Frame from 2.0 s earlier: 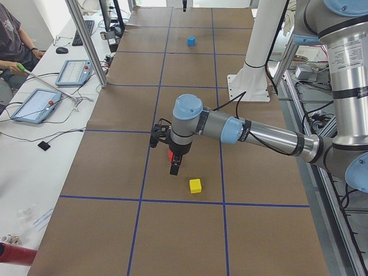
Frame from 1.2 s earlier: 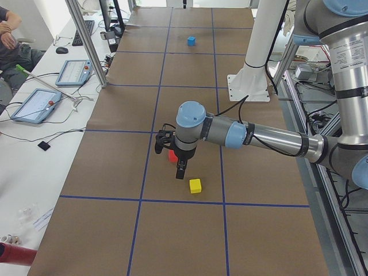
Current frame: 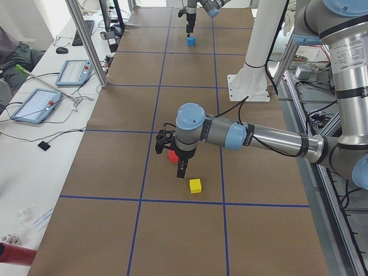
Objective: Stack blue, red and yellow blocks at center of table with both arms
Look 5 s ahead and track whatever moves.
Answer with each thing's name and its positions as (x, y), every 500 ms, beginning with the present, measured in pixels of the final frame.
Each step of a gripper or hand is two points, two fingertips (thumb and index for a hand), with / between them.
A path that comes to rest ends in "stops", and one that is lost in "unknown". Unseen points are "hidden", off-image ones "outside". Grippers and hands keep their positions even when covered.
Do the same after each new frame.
blue block: (191, 41) (191, 41) (191, 41) (186, 46) (182, 57) (179, 70) (175, 82) stops
robot's left gripper: (180, 175)/(184, 156) (180, 174)/(183, 155) (179, 174)/(183, 155) (179, 174)/(183, 156) (179, 176)/(183, 157) (179, 176)/(183, 157) (180, 174)/(184, 155) (180, 173)/(184, 154) (180, 175)/(184, 156) (180, 175)/(182, 156) (181, 165)/(183, 149)
robot's right gripper: (190, 40)/(193, 36) (191, 44)/(195, 39) (191, 46)/(193, 42) (186, 50)/(188, 47) (179, 70)/(181, 67) (176, 84)/(177, 79) (175, 86)/(176, 82) (176, 88)/(178, 84) (176, 88)/(177, 83) (174, 84)/(176, 77) (173, 66)/(175, 60)

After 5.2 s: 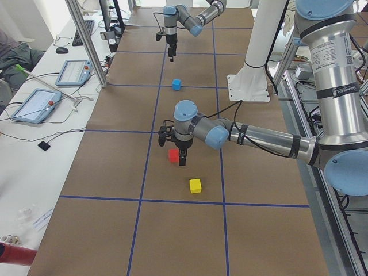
red block: (174, 155) (174, 155) (174, 155) (174, 154) (172, 140) (173, 106) (179, 77) (177, 73) (175, 72) stops
robot's left gripper: (182, 164)/(183, 149) (177, 162)/(178, 148) (174, 160)/(175, 147) (175, 163)/(176, 150) (177, 151)/(178, 143) (173, 110)/(173, 103) (183, 80)/(183, 75) (179, 76)/(180, 71) (175, 78)/(177, 74) stops
robot's right gripper: (173, 60)/(175, 55) (175, 55)/(177, 50) (175, 55)/(177, 50) (176, 57)/(178, 52) (175, 56)/(177, 51) (175, 49)/(176, 44) (175, 46)/(176, 41) stops

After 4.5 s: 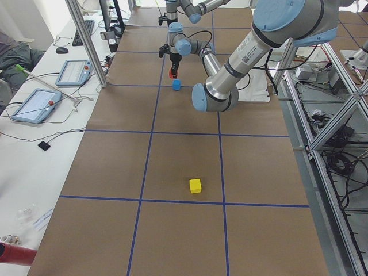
robot's left gripper: (175, 78)/(176, 74) (174, 79)/(176, 74) (176, 81)/(177, 76) (176, 81)/(178, 77) (177, 82)/(178, 77) (177, 82)/(178, 78) (177, 83)/(178, 78) (177, 84)/(179, 79) (177, 83)/(180, 76) (177, 75)/(180, 67) (178, 87)/(181, 78)

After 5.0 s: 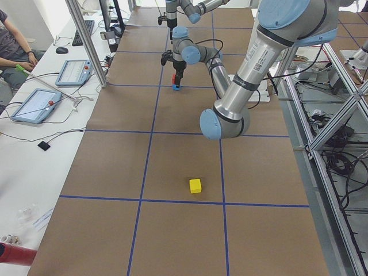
yellow block: (195, 186) (195, 186) (195, 186) (195, 186) (195, 186) (195, 186) (195, 186) (195, 186) (195, 185) (196, 185) (194, 176)
human hand on the left: (32, 64)/(34, 68) (32, 64)/(34, 68) (32, 64)/(34, 68) (32, 64)/(34, 68) (32, 64)/(34, 68) (32, 64)/(34, 68) (32, 65)/(34, 68) (32, 65)/(34, 68) (30, 50)/(33, 54) (28, 34)/(31, 38) (26, 26)/(30, 30)
robot's left gripper: (178, 89)/(181, 80) (177, 127)/(182, 116) (175, 175)/(181, 161) (181, 198)/(185, 182) (183, 198)/(185, 181) (186, 197)/(185, 180) (187, 196)/(185, 179) (188, 196)/(186, 179) (191, 195)/(189, 178) (194, 194)/(191, 178) (194, 185)/(193, 175)

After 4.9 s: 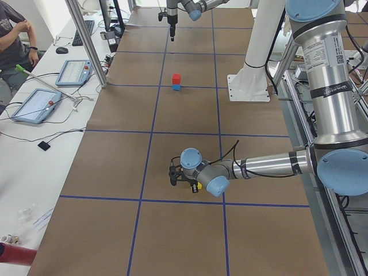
yellow block: (196, 184) (185, 148) (176, 112) (178, 72) stops
human hand on the left: (26, 21)/(30, 25) (26, 42)/(28, 46) (25, 60)/(27, 65) (32, 65)/(34, 68) (31, 65)/(33, 69) (30, 65)/(33, 69) (30, 65)/(32, 69) (29, 64)/(32, 68) (26, 62)/(29, 66) (23, 59)/(26, 63) (24, 59)/(27, 63)
human hand on the right: (31, 61)/(34, 66) (38, 55)/(41, 59) (44, 52)/(46, 53) (30, 62)/(35, 65) (30, 62)/(34, 66) (29, 63)/(34, 66) (29, 63)/(33, 67) (27, 63)/(32, 66) (21, 60)/(26, 65) (15, 57)/(19, 64) (11, 50)/(15, 57)
robot's left gripper: (194, 189)/(193, 179) (186, 156)/(187, 147) (174, 108)/(175, 100) (176, 75)/(177, 69) (173, 73)/(175, 68) (174, 75)/(175, 70) stops
robot's right gripper: (173, 43)/(175, 38) (173, 43)/(174, 38) (171, 37)/(172, 32) (172, 28)/(172, 23) stops

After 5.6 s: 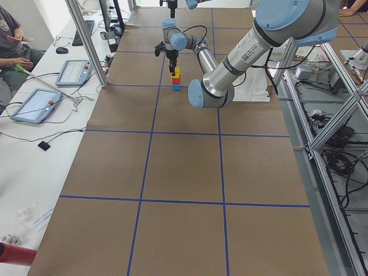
human hand on the left: (30, 60)/(33, 66) (28, 47)/(32, 51) (29, 48)/(32, 52) (30, 58)/(33, 61) (32, 66)/(33, 69) stops
human hand on the right: (9, 37)/(13, 42) (18, 50)/(22, 54) (23, 56)/(28, 60) (27, 57)/(31, 61) (29, 59)/(35, 63) stops
robot's left gripper: (174, 76)/(175, 72) (174, 77)/(175, 72) (173, 76)/(175, 68) (176, 70)/(178, 61) (165, 107)/(170, 96) (156, 161)/(163, 145) (166, 191)/(172, 172) (171, 196)/(175, 176) (173, 196)/(175, 175) (173, 194)/(175, 173) (172, 197)/(175, 176)
robot's right gripper: (174, 27)/(174, 22) (174, 27)/(174, 22) (174, 27)/(174, 22) (173, 25)/(174, 20) (174, 17)/(175, 13) (176, 11)/(177, 7) (177, 11)/(178, 7) (178, 15)/(178, 11) (177, 17)/(176, 13) (176, 17)/(175, 12) (175, 13)/(174, 9)

